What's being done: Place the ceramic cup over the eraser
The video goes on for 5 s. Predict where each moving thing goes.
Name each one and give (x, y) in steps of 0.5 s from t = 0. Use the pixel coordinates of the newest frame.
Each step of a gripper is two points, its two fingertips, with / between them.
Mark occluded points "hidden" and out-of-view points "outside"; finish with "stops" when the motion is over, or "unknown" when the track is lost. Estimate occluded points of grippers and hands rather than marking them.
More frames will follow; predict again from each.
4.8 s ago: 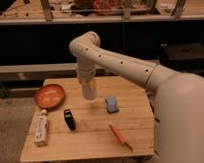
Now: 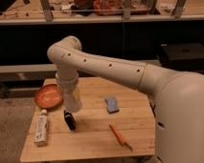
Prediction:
white ceramic cup: (73, 101) (72, 103) (71, 104) (70, 105) (70, 106) (69, 107) (68, 108) (68, 110) (68, 112) (68, 113) (68, 114)
robot's right gripper: (67, 98)/(65, 98) (67, 99)/(65, 98) (66, 100)/(64, 99) (65, 100)/(63, 99) (65, 101)/(62, 100) (64, 103)/(63, 102) (63, 103)/(62, 103) (62, 105)/(61, 104) (63, 107)/(61, 106) (64, 110)/(60, 109) (62, 111)/(61, 110)

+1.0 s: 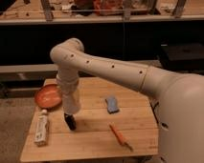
white ceramic cup: (71, 104) (70, 105) (70, 106) (69, 107) (68, 108) (68, 110) (68, 112) (68, 113) (68, 114) stops
robot's right gripper: (66, 100)/(64, 99) (65, 100)/(63, 99) (65, 101)/(62, 100) (64, 103)/(63, 102) (63, 103)/(62, 103) (62, 105)/(61, 104) (63, 107)/(61, 106) (64, 110)/(60, 109) (62, 111)/(61, 110) stops

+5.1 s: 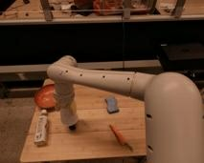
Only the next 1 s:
robot's right gripper: (63, 112)/(62, 111) (64, 112)/(61, 111) (71, 114)/(55, 109)

